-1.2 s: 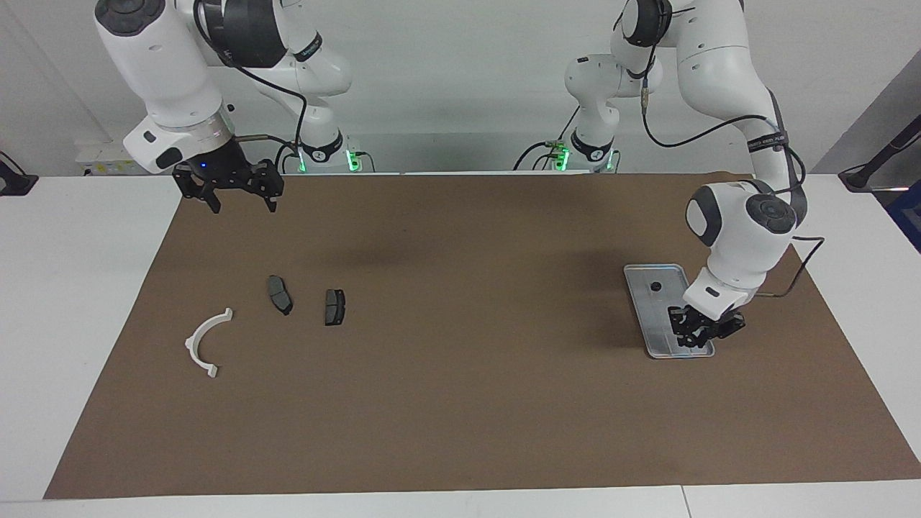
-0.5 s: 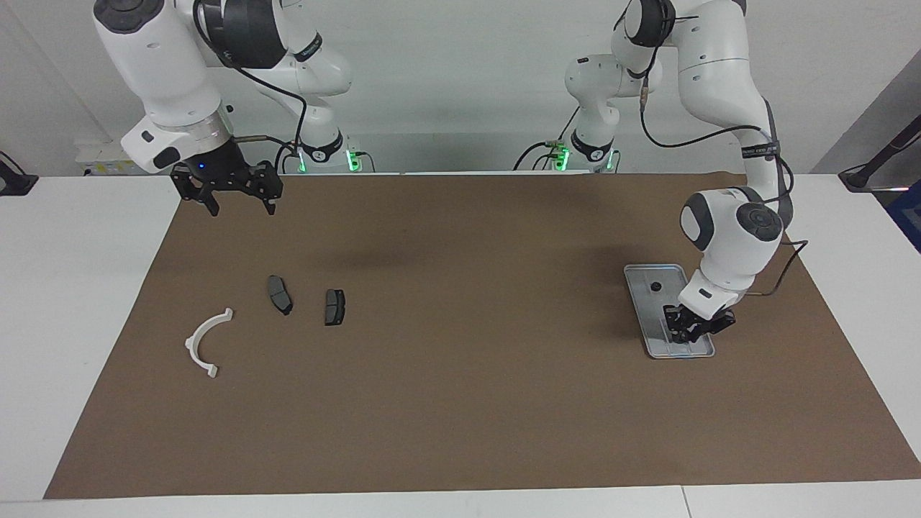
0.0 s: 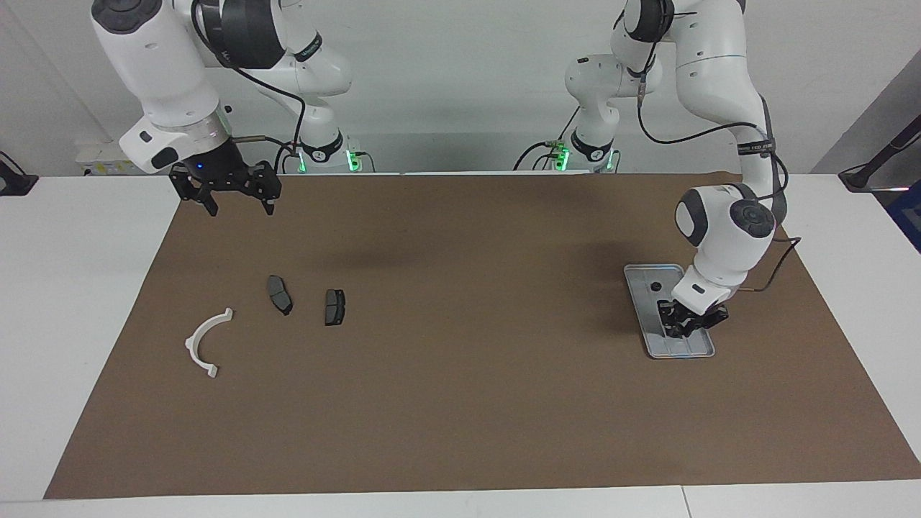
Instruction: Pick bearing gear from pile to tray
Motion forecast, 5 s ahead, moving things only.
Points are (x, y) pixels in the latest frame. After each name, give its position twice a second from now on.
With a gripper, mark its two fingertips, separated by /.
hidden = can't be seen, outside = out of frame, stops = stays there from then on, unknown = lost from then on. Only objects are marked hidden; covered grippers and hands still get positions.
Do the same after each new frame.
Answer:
robot's left gripper: (672, 334)/(687, 335) (669, 330)/(684, 331) (667, 328)/(682, 329) (662, 325)/(702, 327) (672, 330)/(716, 330) (694, 274)/(741, 269) (685, 220)/(733, 217) (681, 207)/(729, 205) (684, 206)/(733, 204) (680, 207)/(729, 207) (675, 207)/(723, 208)

